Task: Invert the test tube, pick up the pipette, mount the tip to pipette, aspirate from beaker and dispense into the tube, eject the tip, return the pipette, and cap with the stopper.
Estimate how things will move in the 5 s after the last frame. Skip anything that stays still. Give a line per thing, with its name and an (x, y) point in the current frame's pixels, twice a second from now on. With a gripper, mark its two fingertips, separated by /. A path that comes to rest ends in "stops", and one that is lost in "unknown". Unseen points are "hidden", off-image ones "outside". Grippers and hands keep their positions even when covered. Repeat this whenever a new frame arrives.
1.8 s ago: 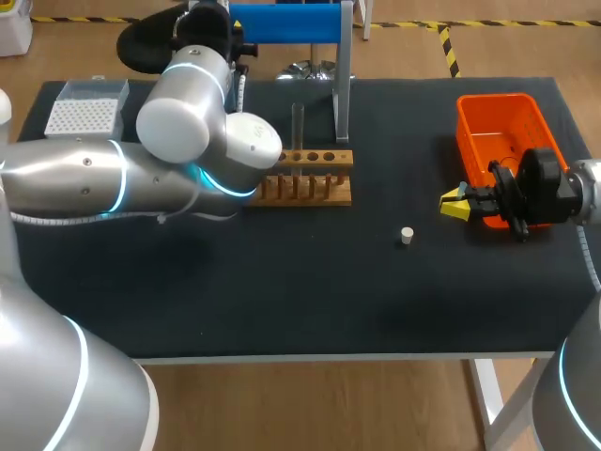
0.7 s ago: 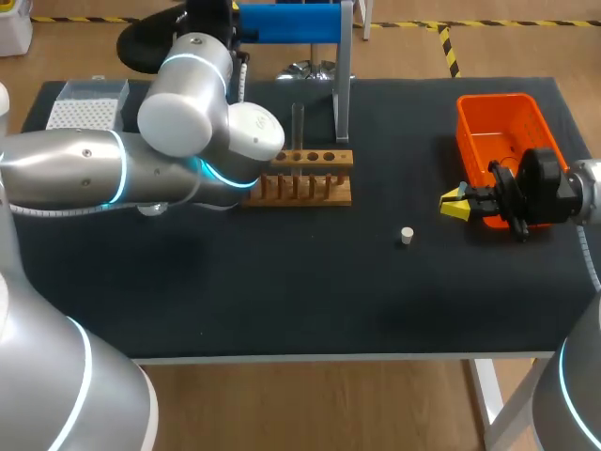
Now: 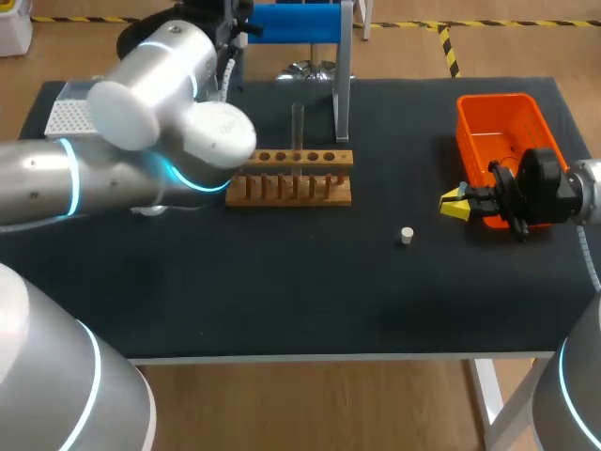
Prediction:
white and blue pipette: (241, 26) (246, 28) (245, 26) (252, 39) (264, 56) (276, 44) (307, 45) (328, 54) (333, 64) stops
robot's left gripper: outside outside outside/(247, 0) outside/(272, 8) (270, 28)/(275, 37) (275, 19)/(280, 29) (325, 4)/(329, 14) (347, 24)/(352, 37) (349, 33)/(354, 46) stops

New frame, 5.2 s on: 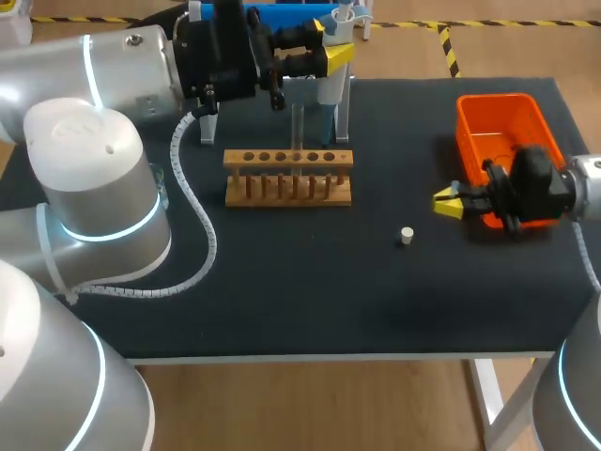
blue pipette tip: (452, 195) (405, 184) (367, 176) (347, 172) (334, 171) (328, 169) (324, 167) (321, 164) stops
robot's right gripper: (434, 207)/(434, 205) (383, 196)/(382, 193) (351, 186)/(351, 184) (327, 184)/(327, 182) (315, 183)/(314, 180) (310, 182)/(310, 180) (307, 181)/(306, 178) (304, 178)/(303, 175) stops

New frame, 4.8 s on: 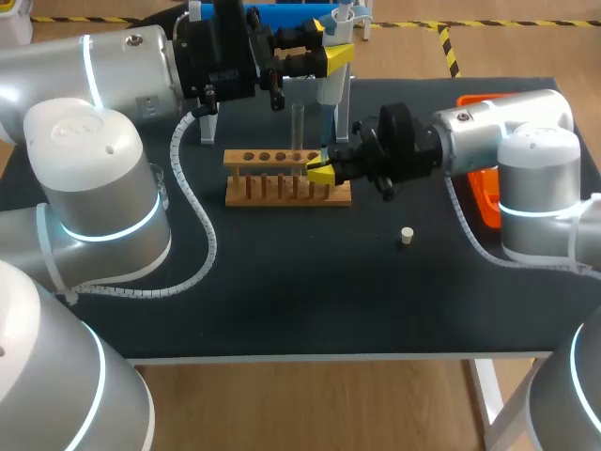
blue pipette tip: (322, 162) (322, 161) (323, 160) (321, 158) (320, 156) (320, 155) (320, 154) (321, 152) (322, 149) (321, 157) (321, 159)
robot's right gripper: (304, 175)/(303, 172) (304, 174)/(303, 172) (304, 173)/(303, 170) (302, 172)/(302, 169) (301, 170)/(300, 168) (299, 168)/(298, 165) (300, 165)/(299, 162) (300, 160)/(299, 158) (302, 159)/(302, 156) (311, 177)/(301, 152) (343, 208)/(328, 170)

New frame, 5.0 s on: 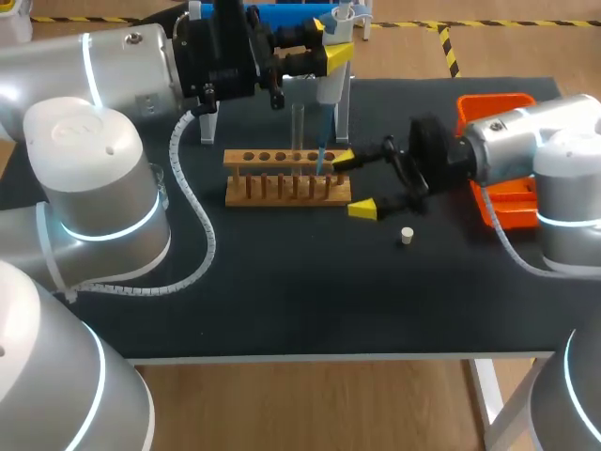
white and blue pipette: (334, 67) (334, 67) (316, 63) (245, 70) (170, 79) (125, 86) (122, 80) stops
blue pipette tip: (321, 159) (321, 159) (303, 154) (244, 155) (181, 159) (144, 166) (143, 161) stops
robot's left gripper: (347, 32)/(352, 44) (347, 32)/(352, 44) (329, 27)/(335, 40) (254, 38)/(260, 50) (176, 49)/(180, 61) (128, 57)/(132, 68) (125, 51)/(127, 61) (120, 52)/(122, 62) stops
robot's right gripper: (343, 208)/(328, 170) (370, 222)/(354, 182) stops

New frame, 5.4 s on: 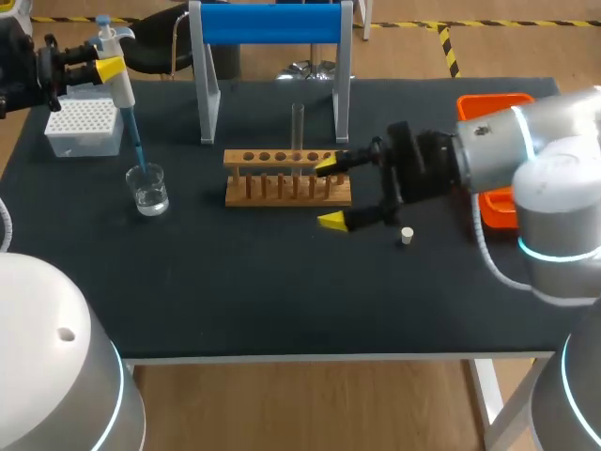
white and blue pipette: (119, 78) (119, 78) (119, 78) (119, 78) (119, 78) (118, 78) (117, 78) (115, 81) (115, 84) (117, 88) (118, 92)
robot's left gripper: (121, 49)/(122, 58) (121, 49)/(122, 58) (121, 49)/(122, 58) (121, 49)/(122, 58) (121, 49)/(122, 58) (121, 49)/(122, 58) (120, 49)/(121, 58) (116, 53)/(117, 62) (115, 55)/(117, 65) (118, 59)/(120, 69) (120, 63)/(121, 73)
robot's right gripper: (321, 220)/(316, 177) (259, 220)/(263, 175) (217, 215)/(229, 173) (192, 218)/(209, 177) (184, 223)/(202, 182) (183, 224)/(202, 183) (183, 224)/(201, 183) (183, 225)/(201, 183) (185, 222)/(205, 182) (177, 222)/(201, 184) (174, 224)/(199, 186)

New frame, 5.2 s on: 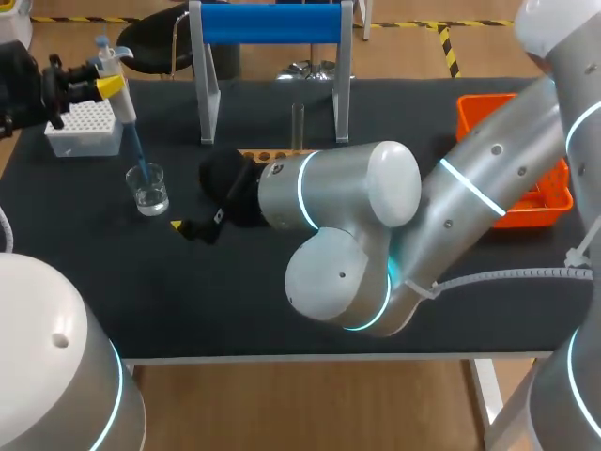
white and blue pipette: (119, 94) (123, 101) (125, 105) (125, 109) (125, 113) stops
blue pipette tip: (145, 171) (146, 177) (147, 180) (147, 183) (148, 186) stops
robot's left gripper: (120, 67)/(122, 76) (126, 75)/(127, 84) (126, 79)/(127, 88) (126, 85)/(127, 93) (126, 87)/(128, 96) (127, 90)/(128, 99) stops
robot's right gripper: (174, 224)/(199, 186) (173, 223)/(199, 185) (173, 223)/(199, 185) (173, 223)/(199, 185) (173, 223)/(199, 185) (173, 223)/(199, 185) (173, 223)/(199, 185) (173, 223)/(199, 185) (162, 223)/(185, 183) (175, 192)/(196, 152) (172, 153)/(188, 114)

